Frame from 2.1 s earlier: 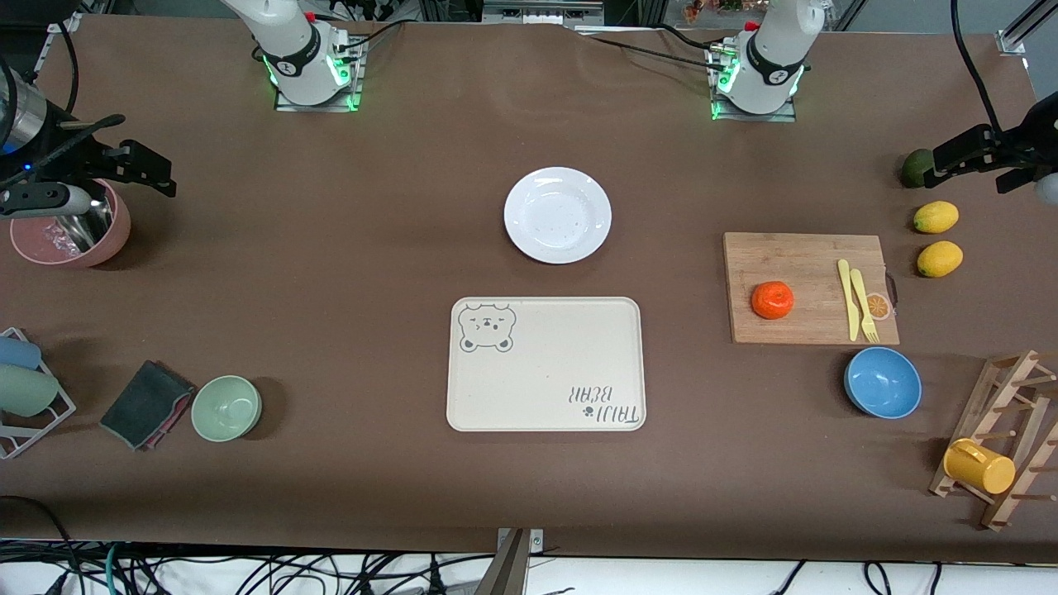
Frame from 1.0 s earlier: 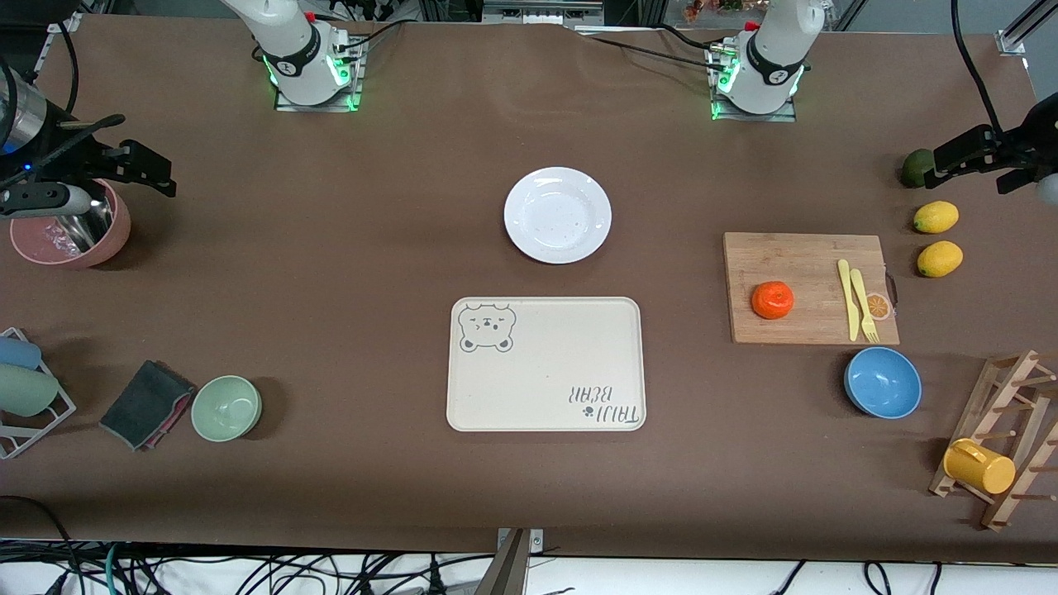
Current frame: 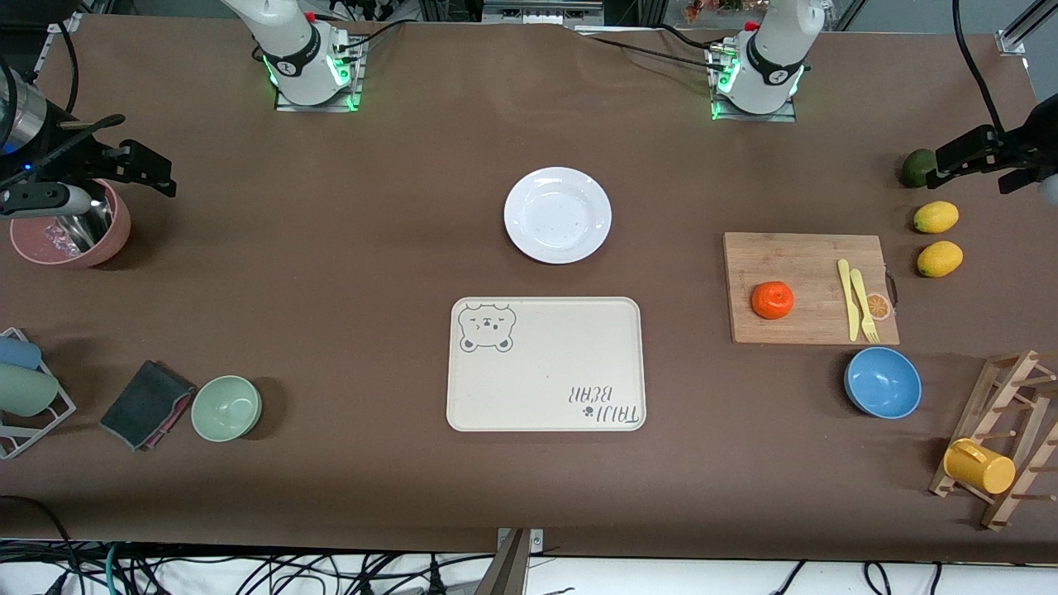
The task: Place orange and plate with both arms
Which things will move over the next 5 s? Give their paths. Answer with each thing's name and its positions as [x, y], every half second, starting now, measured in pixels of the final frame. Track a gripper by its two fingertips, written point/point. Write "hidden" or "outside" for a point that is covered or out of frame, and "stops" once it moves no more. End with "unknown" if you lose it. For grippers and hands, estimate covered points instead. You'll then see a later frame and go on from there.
robot's left gripper: [931, 181]/[998, 186] [932, 181]/[998, 186] [932, 182]/[999, 186] [915, 181]/[986, 187] [920, 182]/[991, 187] [921, 182]/[992, 188] [921, 187]/[991, 192] [920, 208]/[989, 213] [882, 234]/[942, 238] [826, 266]/[878, 268] [787, 291]/[834, 292]

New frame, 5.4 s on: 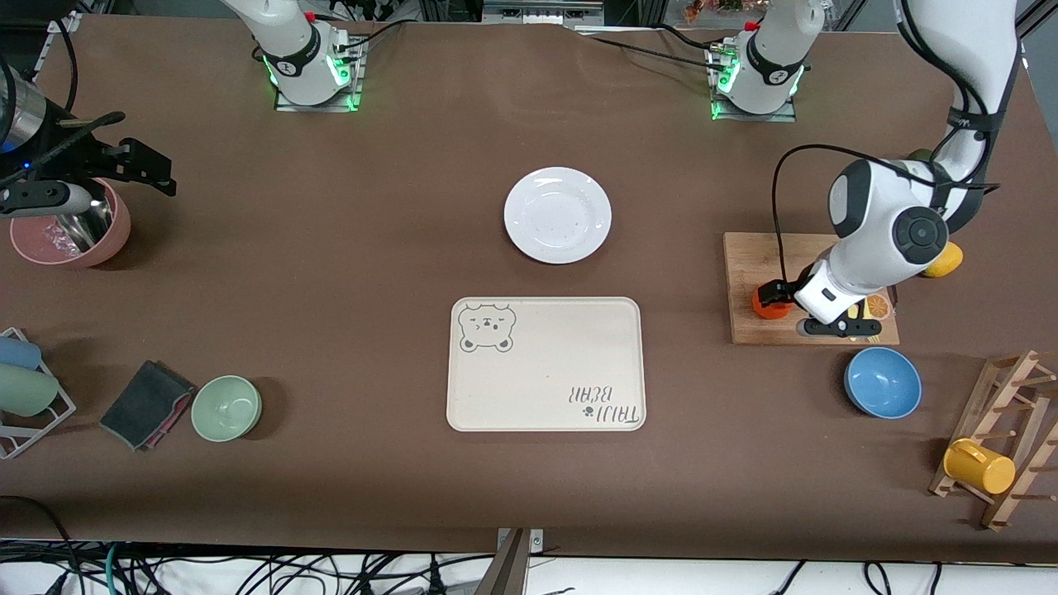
orange: [772, 299] [772, 301] [772, 303] [701, 271] [630, 239] [585, 219] [572, 214] [559, 209] stops
robot's left gripper: [766, 302]/[810, 303] [753, 304]/[794, 304] [758, 308]/[790, 307] [701, 293]/[732, 292] [599, 241]/[631, 240] [559, 215]/[590, 212] [541, 210]/[570, 205] [541, 223]/[581, 214] [636, 257]/[679, 244] [765, 266]/[822, 260] [825, 259]/[885, 248]
robot's right gripper: [106, 194]/[171, 190] [106, 194]/[171, 190] [106, 194]/[170, 190] [105, 194]/[169, 190] [104, 194]/[168, 190] [100, 193]/[164, 190] [100, 191]/[164, 187] [100, 191]/[164, 186] [102, 187]/[166, 182] [113, 193]/[175, 188] [234, 220]/[279, 210]

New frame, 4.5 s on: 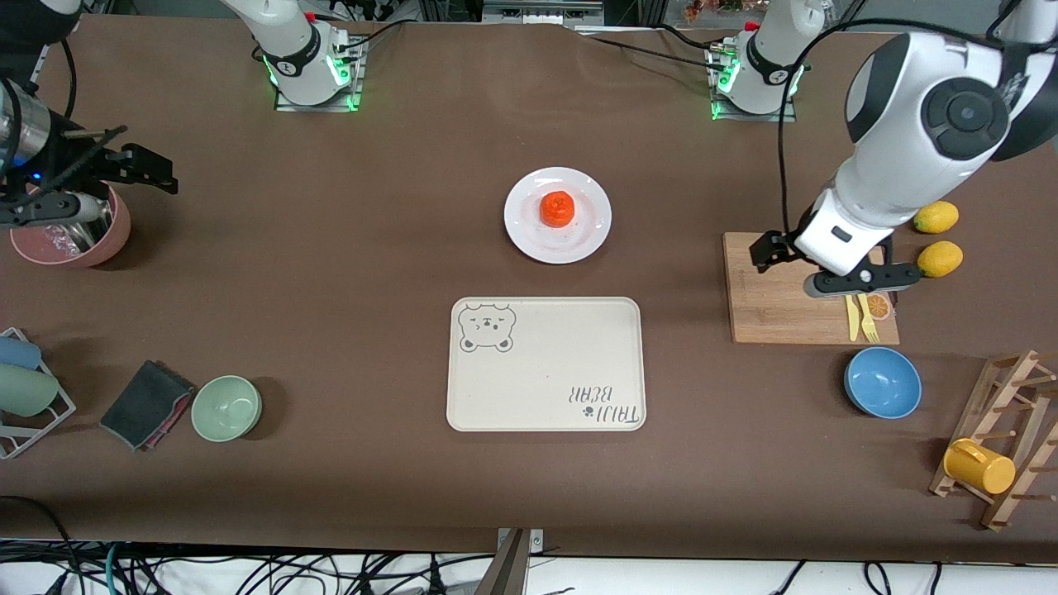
orange: [557, 208] [557, 208] [557, 208] [557, 208] [557, 208] [557, 208] [557, 208] [562, 203] [565, 227] [562, 289] [573, 346]
white plate: [557, 215] [557, 215] [557, 215] [557, 215] [557, 215] [557, 215] [559, 215] [562, 212] [562, 241] [554, 307] [563, 363]
robot's left gripper: [763, 266]/[821, 260] [824, 260]/[884, 249] [870, 226]/[935, 210] [879, 202]/[945, 188] [857, 221]/[919, 208] [851, 230]/[912, 217] [867, 225]/[930, 220] [889, 220]/[954, 215] [893, 220]/[958, 216] [901, 221]/[965, 216] [910, 222]/[974, 216]
robot's right gripper: [112, 192]/[174, 187] [230, 219]/[276, 209] [371, 243]/[408, 231] [479, 243]/[510, 232] [487, 239]/[512, 223] [494, 232]/[516, 216] [513, 226]/[524, 218] [522, 219]/[525, 217] [522, 240]/[523, 239] [511, 298]/[513, 298] [526, 348]/[527, 348]

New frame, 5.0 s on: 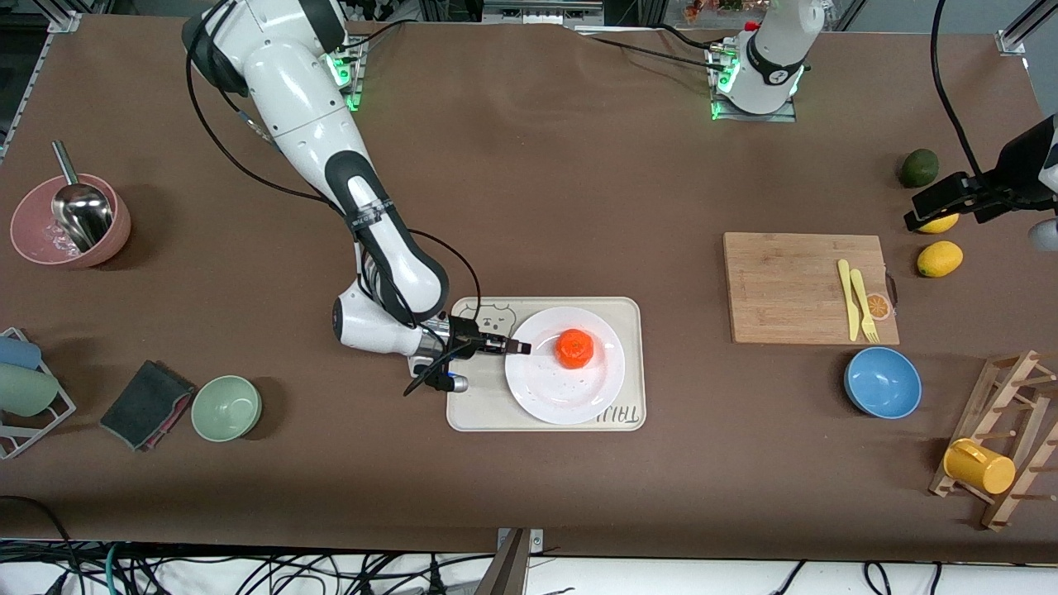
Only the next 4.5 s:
robot's left gripper: [910, 222]/[974, 216] [909, 222]/[973, 216] [907, 222]/[971, 215] [907, 221]/[971, 215] [918, 223]/[982, 215] [921, 223]/[985, 215] [925, 223]/[989, 215] [925, 223]/[989, 215] [921, 224]/[985, 216] [886, 228]/[952, 226]
robot's right gripper: [525, 348]/[527, 349] [514, 350]/[529, 348] [478, 357]/[514, 344] [414, 370]/[458, 350] [267, 360]/[323, 345] [187, 252]/[244, 242] [128, 221]/[187, 214] [82, 185]/[145, 182] [83, 190]/[146, 190] [84, 196]/[146, 196]

